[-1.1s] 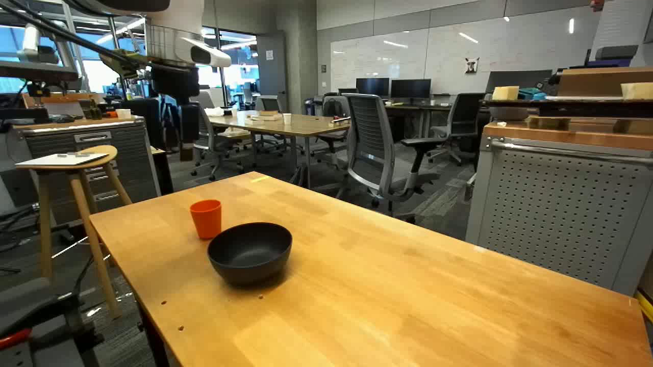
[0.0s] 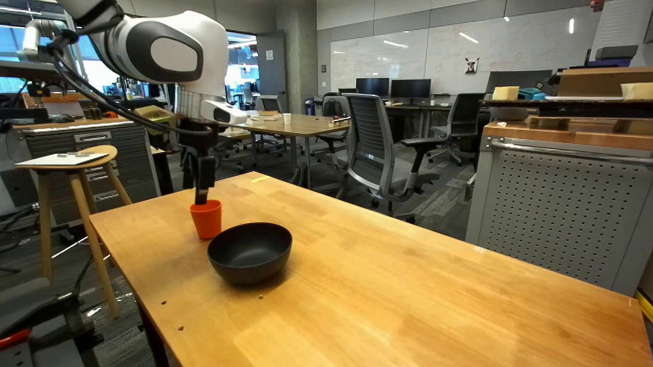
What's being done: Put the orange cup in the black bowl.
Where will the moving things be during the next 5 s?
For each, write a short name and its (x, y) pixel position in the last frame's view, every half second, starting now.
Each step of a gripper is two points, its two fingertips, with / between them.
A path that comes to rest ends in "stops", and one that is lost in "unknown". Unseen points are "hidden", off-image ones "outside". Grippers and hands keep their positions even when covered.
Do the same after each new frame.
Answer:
orange cup: (206, 219) (206, 219) (206, 219) (209, 219) (219, 214) (238, 194) (242, 201) (231, 230) (236, 243) (241, 248) (241, 248)
gripper: (201, 204)/(188, 190) (205, 213)/(191, 200) (221, 221)/(208, 211) (224, 226)/(219, 221) (223, 221)/(222, 220) (247, 192)/(246, 192) (243, 203)/(243, 202) (225, 242)/(225, 241) (237, 249)/(238, 246) (237, 226)/(238, 213) (183, 189)/(183, 182)

